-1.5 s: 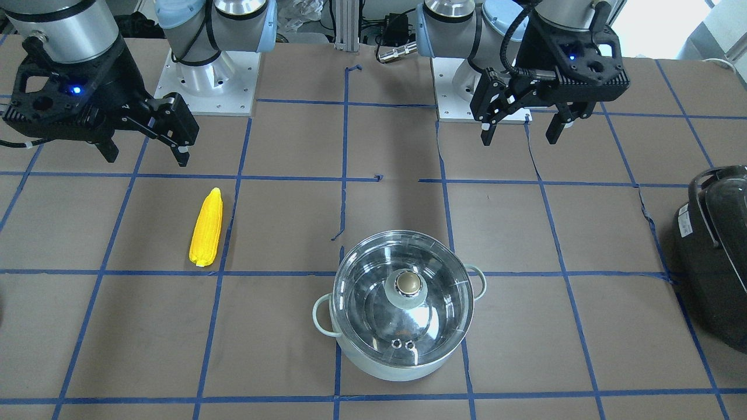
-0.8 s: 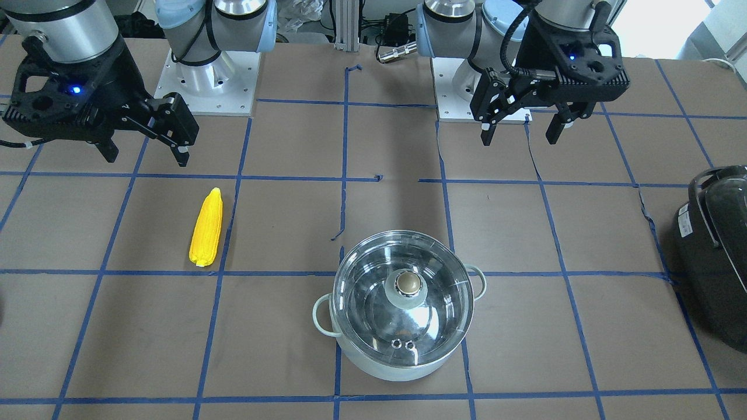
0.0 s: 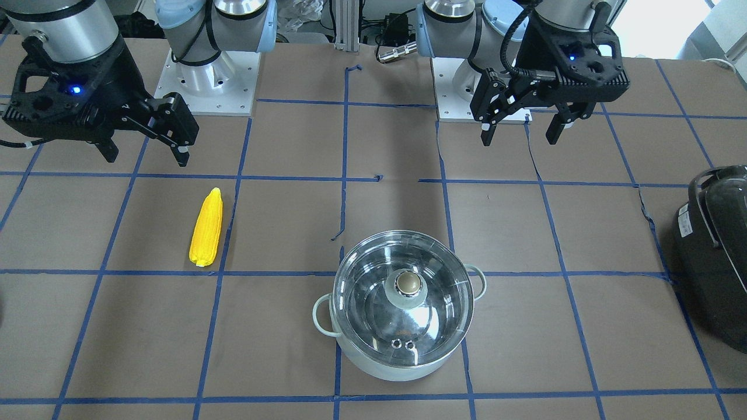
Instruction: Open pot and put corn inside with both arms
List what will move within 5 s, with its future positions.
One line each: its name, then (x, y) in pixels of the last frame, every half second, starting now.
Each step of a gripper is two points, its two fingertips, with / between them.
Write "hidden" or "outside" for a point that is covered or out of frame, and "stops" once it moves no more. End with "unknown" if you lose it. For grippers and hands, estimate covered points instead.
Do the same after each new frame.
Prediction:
glass pot lid: (404, 296) (404, 296) (404, 296) (404, 296) (404, 296) (404, 296) (404, 296) (412, 296) (422, 296) (452, 293) (527, 285)
robot's left gripper: (547, 141)/(488, 143) (545, 149)/(486, 151) (542, 169)/(483, 171) (513, 226)/(455, 230) (452, 280)/(396, 283) (432, 303)/(377, 304) (430, 299)/(379, 299) (425, 293)/(384, 294) (420, 294)/(392, 294) (467, 291)/(438, 293) (562, 291)/(532, 292)
robot's right gripper: (184, 162)/(119, 159) (184, 162)/(119, 159) (184, 162)/(119, 159) (182, 164)/(117, 160) (182, 169)/(118, 165) (185, 169)/(121, 165) (185, 169)/(121, 165) (185, 170)/(122, 166) (185, 170)/(122, 166) (186, 171)/(122, 167) (192, 195)/(132, 192)

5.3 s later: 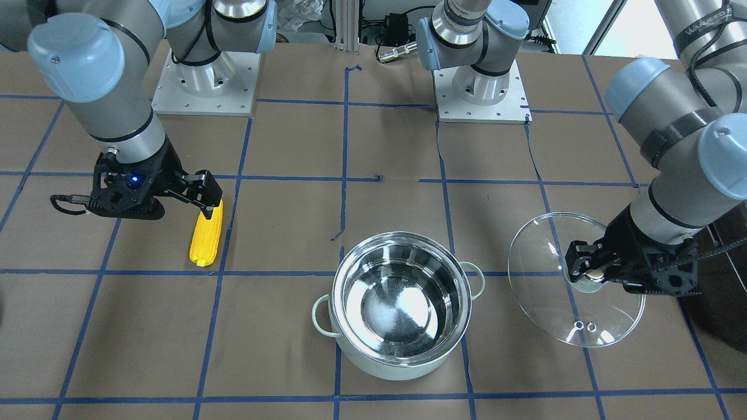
yellow corn cob: (207, 229) (207, 229) (207, 229) (197, 239) (184, 252) (221, 268) (273, 284) (328, 293) (383, 302) (405, 306) (403, 307)
robot's left gripper: (597, 280)/(570, 279) (607, 280)/(583, 280) (604, 283)/(582, 283) (599, 291)/(577, 291) (596, 292)/(575, 292) (598, 291)/(574, 291) (616, 289)/(580, 289) (649, 245)/(604, 244) (658, 188)/(607, 187) (613, 174)/(560, 172) (602, 171)/(550, 171)
robot's right gripper: (208, 214)/(155, 211) (223, 237)/(180, 235) (224, 236)/(187, 235) (216, 237)/(197, 236) (198, 256)/(181, 255) (212, 272)/(194, 268) (322, 295)/(302, 292) (408, 299)/(388, 296) (424, 296)/(405, 294) (427, 291)/(394, 287) (400, 257)/(350, 253)

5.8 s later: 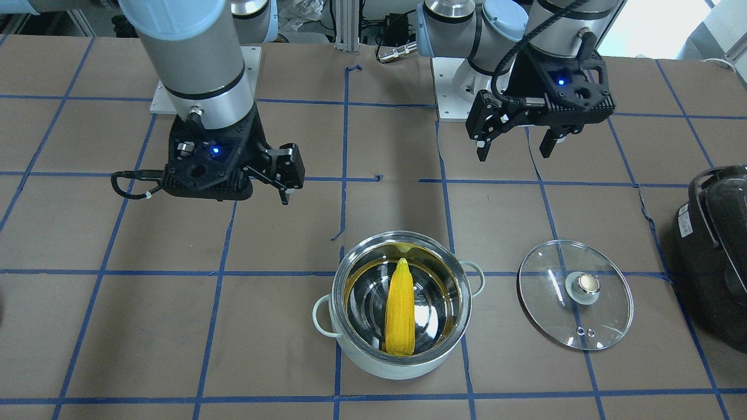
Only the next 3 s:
robot's left gripper: (531, 153)/(474, 156) (539, 161)/(480, 164) (548, 165)/(489, 166) stops
robot's right gripper: (265, 189)/(205, 187) (215, 157)/(153, 158) (214, 151)/(150, 153) stops

